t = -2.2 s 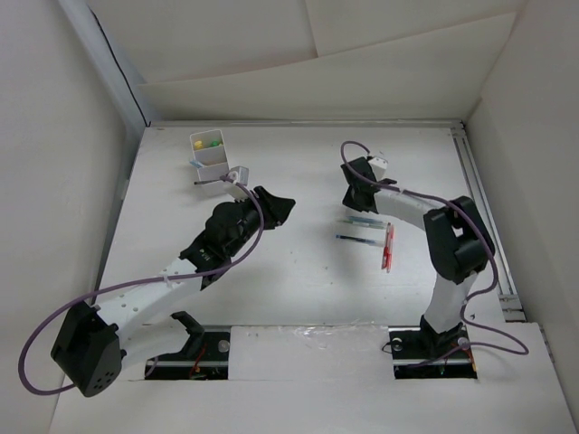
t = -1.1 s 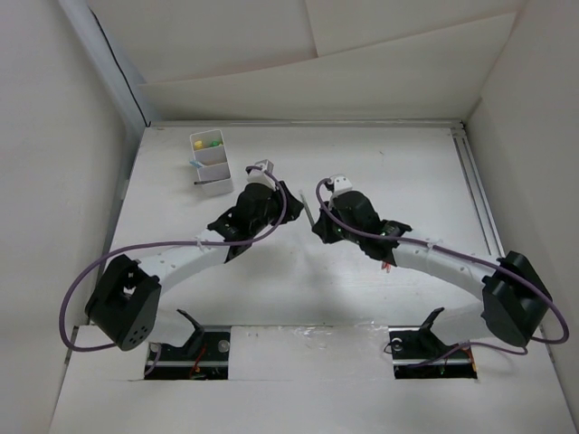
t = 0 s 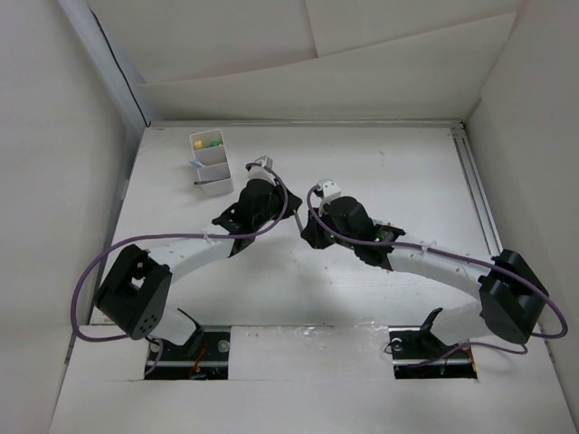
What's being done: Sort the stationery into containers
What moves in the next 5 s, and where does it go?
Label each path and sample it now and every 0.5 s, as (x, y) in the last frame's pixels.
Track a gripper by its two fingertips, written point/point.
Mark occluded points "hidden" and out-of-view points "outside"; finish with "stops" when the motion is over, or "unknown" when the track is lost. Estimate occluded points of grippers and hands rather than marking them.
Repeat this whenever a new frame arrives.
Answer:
pale blue-grey pen: (297, 218) (259, 187) hidden hidden hidden hidden hidden (206, 171) stops
left gripper: (301, 201)/(295, 209) (260, 179)/(255, 184) (198, 151)/(201, 156) (196, 149)/(201, 156) (198, 149)/(203, 158) (194, 144)/(201, 160) (191, 130)/(199, 143) (302, 187)/(302, 196) (303, 201)/(298, 210) (300, 202)/(294, 213) (297, 201)/(291, 212)
right gripper: (300, 233)/(306, 240) (326, 205)/(335, 223) (336, 208)/(346, 227) (336, 210)/(345, 229) (335, 210)/(344, 230) (335, 209)/(344, 229) (367, 202)/(369, 221) (384, 232)/(384, 243) (357, 230)/(357, 245) (348, 232)/(349, 246) (345, 236)/(349, 245)

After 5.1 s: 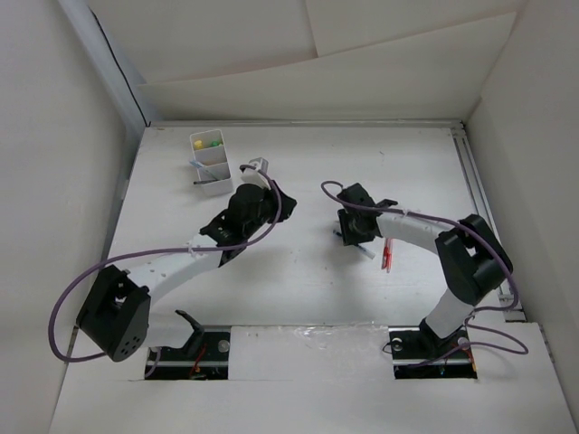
dark blue pen: (354, 244) (345, 249) (336, 247) (322, 235) (311, 234) (299, 220) (271, 175) hidden hidden hidden hidden
left gripper: (297, 201)/(290, 212) (293, 197)/(287, 209) (303, 204)/(296, 214) (316, 213)/(309, 220) (311, 214)/(305, 221) (300, 202)/(294, 208) (259, 164)/(256, 169) (196, 147)/(201, 152) (196, 142)/(201, 150) (199, 144)/(204, 156) (197, 138)/(205, 158)
right gripper: (344, 237)/(348, 245) (341, 248)/(347, 250) (332, 245)/(338, 249) (319, 233)/(324, 239) (307, 231)/(312, 238) (307, 229)/(314, 240) (329, 220)/(334, 237) (339, 219)/(343, 236) (339, 218)/(344, 236) stops

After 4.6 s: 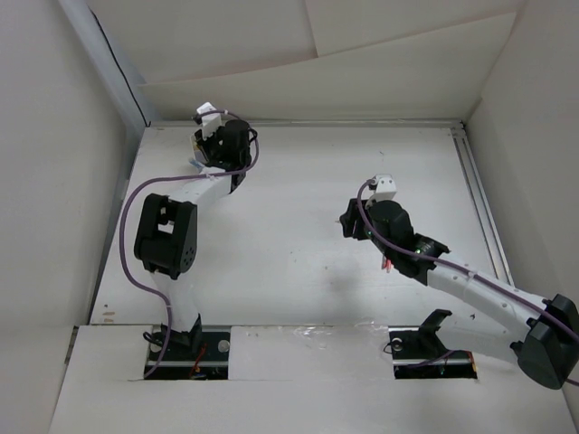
red pen: (386, 246) (386, 246) (386, 246) (386, 246) (386, 246) (386, 246) (387, 244) (384, 234) (358, 221) (335, 230) (326, 233)
orange highlighter pen: (390, 249) (390, 249) (390, 249) (390, 249) (391, 249) (399, 250) (416, 254) (429, 256) hidden (458, 257) (468, 257)
left gripper: (199, 145)/(204, 157) (197, 137)/(204, 157) (249, 161)/(252, 175) (304, 196)/(301, 205) (307, 207)/(300, 218) (308, 205)/(301, 216) (309, 207)/(302, 218) (314, 211)/(307, 221) (329, 222)/(324, 227) (331, 217)/(326, 222) (327, 212)/(320, 217)
right gripper: (340, 218)/(345, 236) (346, 216)/(350, 234) (361, 217)/(363, 231) (378, 224)/(376, 234) (383, 240)/(387, 250) (377, 254)/(390, 263) (375, 254)/(386, 261) (376, 248)/(382, 254) (358, 237)/(363, 244) (339, 244)/(343, 250) (331, 246)/(336, 252)

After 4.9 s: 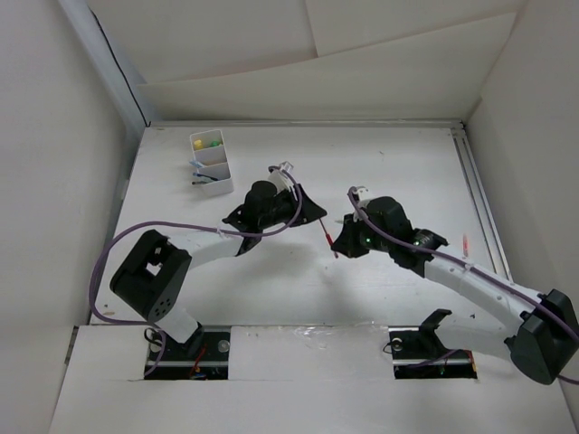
red pen: (327, 233) (326, 231) (285, 196) (250, 160) hidden hidden hidden hidden (208, 176) stops
orange highlighter pen: (466, 257) (476, 259) (484, 260) (492, 263) stops
left gripper: (327, 212)/(320, 218) (327, 207)/(320, 213) (280, 173)/(275, 181) (233, 145)/(231, 150) (191, 132)/(195, 137) (193, 135)/(198, 145) (190, 134)/(197, 147) (181, 129)/(193, 143) (264, 151)/(271, 168) (287, 201)/(284, 215) (292, 203)/(286, 217)
right gripper: (331, 246)/(336, 251) (329, 246)/(336, 252) (336, 232)/(349, 247) (353, 218)/(359, 235) (359, 220)/(364, 237) (356, 220)/(363, 237) (358, 220)/(363, 237) (363, 221)/(366, 236) (374, 222)/(371, 235) (364, 210)/(361, 225) (358, 210)/(356, 224)

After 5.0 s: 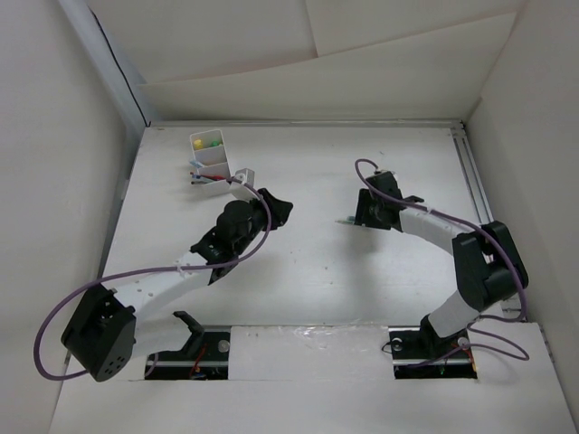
grey-green pen: (360, 224) (360, 224) (360, 224) (360, 226) (363, 232) (363, 236) (362, 234) (361, 236) (354, 242) (333, 233) (319, 229)
light blue marker: (365, 220) (365, 220) (365, 219) (365, 213) (365, 206) (365, 200) (365, 204) hidden (365, 202) stops
left gripper: (292, 203)/(286, 217) (293, 203)/(286, 217) (292, 203)/(285, 217) (291, 203)/(284, 217) (292, 204)/(285, 217) (295, 206)/(287, 219) (296, 207)/(288, 219) (295, 206)/(287, 219) (296, 207)/(287, 220) (300, 209)/(293, 218) (307, 210)/(301, 217)
right gripper: (358, 210)/(356, 224) (357, 210)/(355, 225) (356, 210)/(353, 224) (357, 211)/(354, 223) (351, 212)/(350, 226) (354, 232)/(368, 239) (354, 231)/(367, 238) (352, 237)/(362, 242) (347, 246)/(355, 250) (330, 239)/(336, 245) (318, 234)/(323, 241)

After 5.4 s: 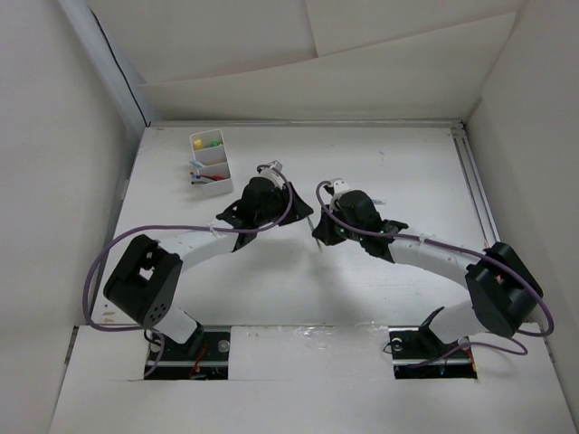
grey-green pen: (313, 230) (312, 230) (300, 218) (276, 175) hidden hidden hidden hidden hidden (207, 176) (207, 176)
left gripper: (313, 210)/(307, 216) (313, 209)/(307, 215) (299, 196)/(294, 203) (251, 160)/(249, 165) (185, 147)/(191, 152) (188, 144)/(194, 152) (185, 135)/(194, 150) (199, 140)/(207, 155) (245, 167)/(247, 180) (291, 194)/(286, 206) (297, 200)/(290, 211)
right gripper: (312, 234)/(318, 240) (311, 234)/(317, 240) (318, 230)/(332, 244) (336, 219)/(350, 239) (337, 219)/(351, 239) (337, 219)/(351, 239) (342, 218)/(353, 235) (353, 211)/(363, 226) (356, 201)/(371, 217) (359, 191)/(378, 208) (359, 195)/(373, 206)

